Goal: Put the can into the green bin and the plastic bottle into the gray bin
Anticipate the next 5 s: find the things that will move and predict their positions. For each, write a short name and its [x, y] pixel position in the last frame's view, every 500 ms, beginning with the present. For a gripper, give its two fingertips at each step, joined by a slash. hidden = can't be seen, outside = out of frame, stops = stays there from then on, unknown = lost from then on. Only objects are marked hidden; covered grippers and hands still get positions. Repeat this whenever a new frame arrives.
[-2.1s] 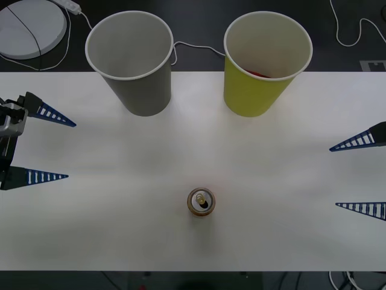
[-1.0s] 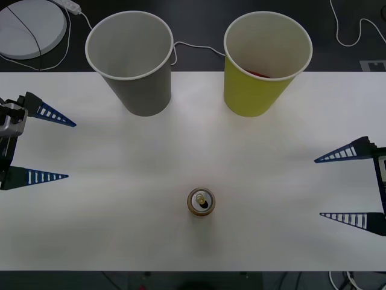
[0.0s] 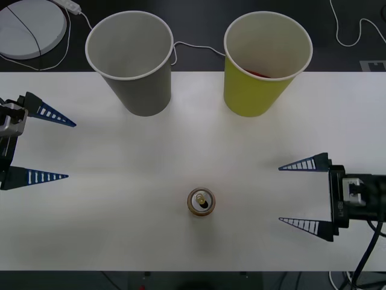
red and gold soda can: [201, 202] [201, 202] [201, 202] [201, 202] [201, 202] [201, 202] [200, 202] [199, 202] [210, 192] [239, 177] [280, 163]
robot's right gripper: [281, 218]/[280, 172] [267, 225]/[266, 180] [245, 226]/[246, 183] [224, 229]/[226, 188] [205, 230]/[208, 188] [190, 229]/[195, 188] [188, 219]/[192, 192] [188, 209]/[190, 200] [198, 201]/[199, 191] [227, 185]/[228, 176] [269, 175]/[270, 166]

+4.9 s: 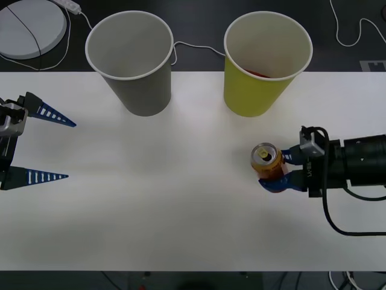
red and gold soda can: [270, 167] [307, 153] [330, 116] [333, 76] [315, 42] [302, 24] [293, 16] [258, 75] [259, 80] stops
robot's right gripper: [258, 177]/[258, 167] [295, 164]/[295, 154] [319, 131]/[320, 122] [315, 91]/[318, 83] [300, 54]/[304, 47] [286, 37]/[292, 30] [281, 32]/[287, 25] [276, 40]/[298, 13] [291, 41]/[306, 12] [312, 76]/[315, 37] [329, 135]/[324, 85]

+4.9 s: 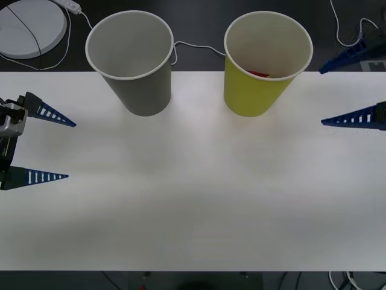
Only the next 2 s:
robot's right gripper: [325, 121]/[322, 73] [338, 160]/[329, 108] [344, 186]/[335, 133] [336, 196]/[329, 145] [332, 201]/[324, 150]

